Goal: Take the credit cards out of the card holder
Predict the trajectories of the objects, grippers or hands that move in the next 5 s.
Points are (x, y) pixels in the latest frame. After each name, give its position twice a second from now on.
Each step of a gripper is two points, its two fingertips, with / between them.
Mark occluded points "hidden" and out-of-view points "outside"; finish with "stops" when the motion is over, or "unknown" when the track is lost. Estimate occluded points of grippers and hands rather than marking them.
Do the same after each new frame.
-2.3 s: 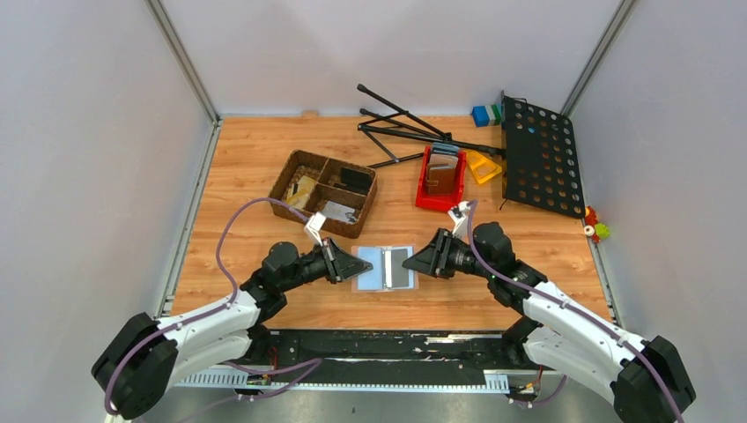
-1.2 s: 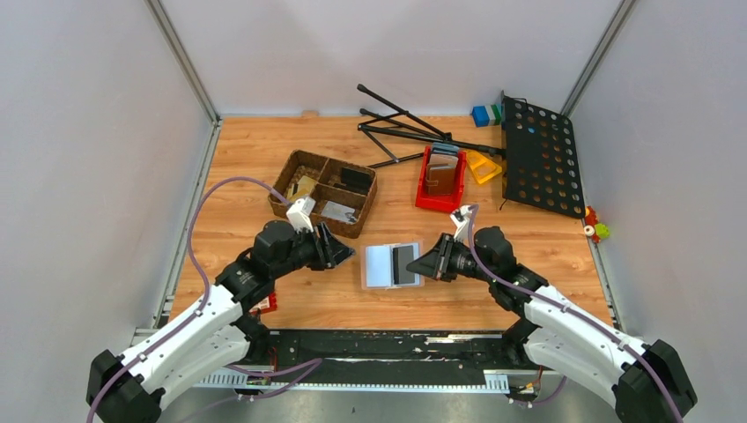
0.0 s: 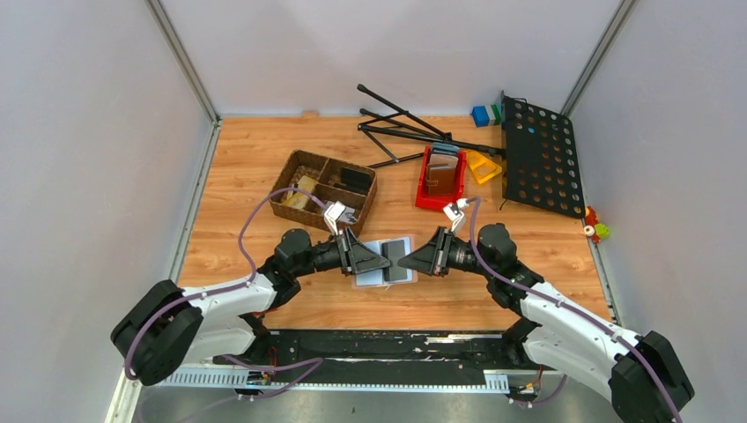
pink card holder with blue sleeves: (383, 262) (383, 261) (393, 256) (414, 260) (416, 254) (418, 250) (418, 250) (407, 248) (401, 250) stops
dark grey credit card: (394, 261) (392, 259) (380, 254) (350, 220) (349, 195) (350, 179) stops
robot's left gripper: (388, 263)/(390, 262) (386, 260)/(386, 260) (374, 255)/(374, 255) (346, 222)/(346, 222) (336, 193)/(336, 193) (348, 178)/(348, 178) (342, 182)/(355, 160) (360, 202)/(378, 194) (385, 252)/(390, 250) (390, 254)/(390, 254) (391, 256)/(391, 256)
robot's right gripper: (398, 262)/(399, 262) (399, 259)/(400, 260) (409, 257)/(410, 257) (424, 263)/(425, 263) (429, 255)/(430, 255) (429, 252)/(430, 252) (430, 251)/(431, 251) (420, 249)/(421, 249) (419, 249)/(419, 249) (421, 256)/(421, 256) (419, 258)/(419, 258)

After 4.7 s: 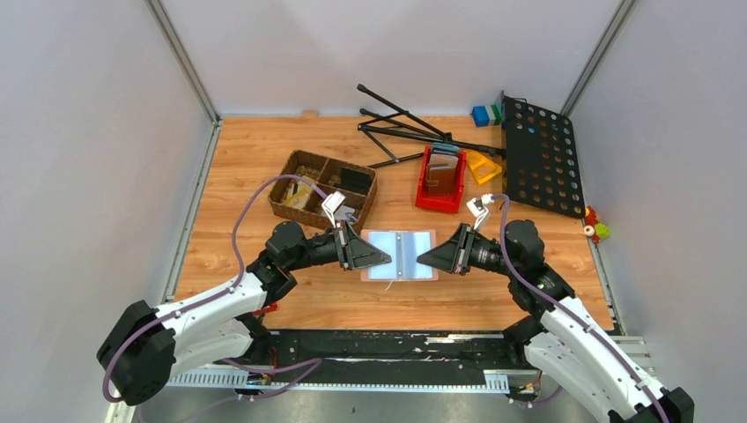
pink card holder with blue sleeves: (399, 255) (400, 256) (403, 257) (404, 262) (403, 271) (400, 271) (389, 273) (389, 276) (395, 278) stops
robot's left gripper: (390, 256)/(390, 256) (393, 257)/(393, 257) (402, 258)/(402, 258) (398, 261)/(398, 261) (405, 274)/(405, 274) (400, 273)/(403, 273) (368, 275)/(382, 276) (372, 278)/(373, 278) (379, 278)/(380, 279) (398, 279)/(398, 280) (397, 278)/(409, 278)
robot's right gripper: (419, 257)/(420, 257) (417, 260)/(418, 260) (416, 262)/(417, 262) (422, 262)/(424, 262) (415, 273)/(419, 273) (408, 273)/(414, 273) (400, 274)/(406, 274) (392, 267)/(406, 266) (414, 270)/(441, 268) (401, 280)/(420, 281) (394, 275)/(409, 275)

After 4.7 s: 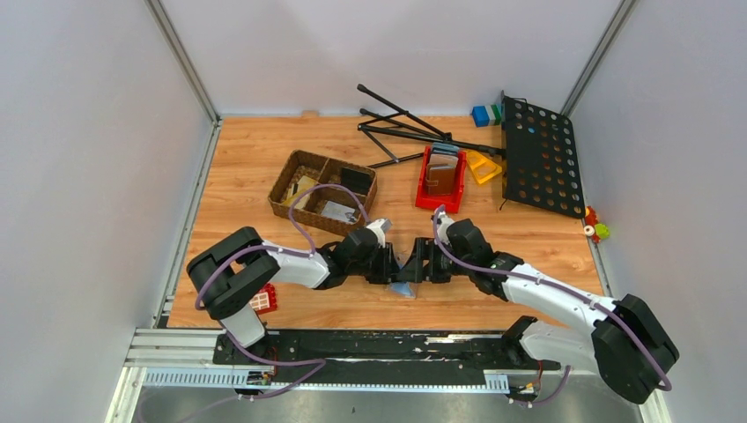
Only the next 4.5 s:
robot's left gripper: (401, 280)/(405, 280) (388, 272)/(405, 274) (370, 280)/(387, 284) (342, 273)/(354, 275) (299, 243)/(330, 245) (268, 228)/(302, 227) (236, 217)/(269, 210) (244, 217)/(274, 212) (252, 209)/(284, 208) (253, 208)/(285, 209)
robot's right gripper: (398, 276)/(415, 276) (391, 273)/(406, 273) (392, 274)/(402, 274) (392, 272)/(394, 272) (405, 248)/(408, 248) (462, 208)/(500, 210) (496, 208)/(532, 213) (491, 215)/(526, 218) (486, 208)/(521, 208) (486, 208)/(520, 208)

